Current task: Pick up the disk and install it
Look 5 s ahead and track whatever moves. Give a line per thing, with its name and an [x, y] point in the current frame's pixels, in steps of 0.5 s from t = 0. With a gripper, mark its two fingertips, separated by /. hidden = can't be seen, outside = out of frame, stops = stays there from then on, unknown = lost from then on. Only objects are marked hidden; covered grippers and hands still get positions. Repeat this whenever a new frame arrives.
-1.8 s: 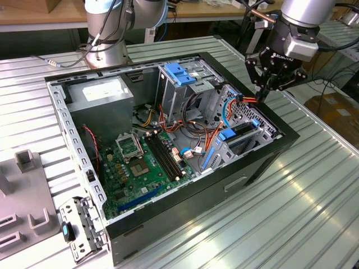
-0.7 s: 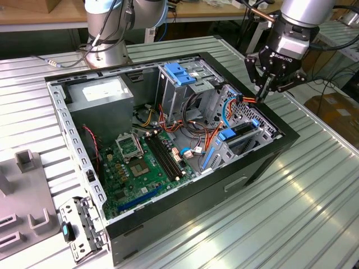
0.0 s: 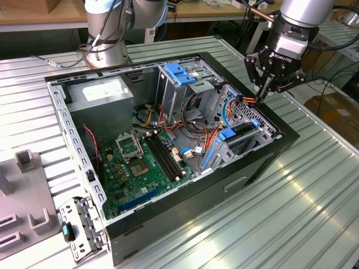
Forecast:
SATA power plug with coloured wires: [251, 100] [249, 101] [248, 102] [246, 103] [245, 103] [244, 104] [243, 104] [242, 104] [241, 105] [240, 107] [240, 108]
gripper: [258, 98]/[261, 99] [258, 98]/[260, 99] [254, 100]/[257, 101] [253, 101]/[256, 102] [253, 101]/[255, 103] [252, 102]/[255, 104] [252, 103]/[254, 104] [251, 104]/[253, 105] [251, 105]/[253, 106] [250, 107]/[252, 109] [249, 109]/[251, 110]

